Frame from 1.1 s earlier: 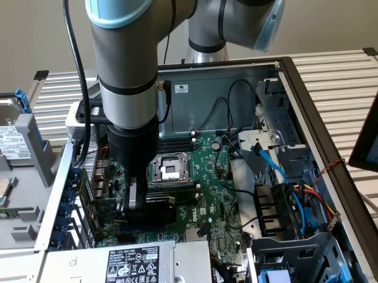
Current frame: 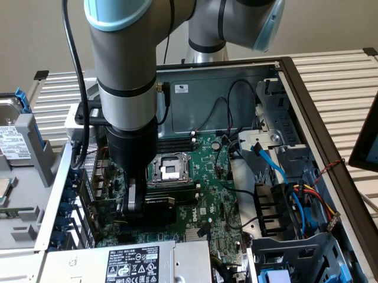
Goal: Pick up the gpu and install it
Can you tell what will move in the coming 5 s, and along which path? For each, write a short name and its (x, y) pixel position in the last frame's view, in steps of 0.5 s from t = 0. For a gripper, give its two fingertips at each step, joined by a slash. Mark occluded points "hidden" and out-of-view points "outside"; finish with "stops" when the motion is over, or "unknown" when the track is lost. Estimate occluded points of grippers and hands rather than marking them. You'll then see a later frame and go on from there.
gripper: (151, 224)/(149, 233) (151, 224)/(149, 233) (151, 223)/(149, 232) (150, 214)/(147, 231) (147, 203)/(143, 219) (146, 195)/(142, 211) (146, 194)/(142, 210) (146, 194)/(142, 210) (146, 194)/(142, 210) (144, 194)/(140, 210) (143, 197)/(140, 209)

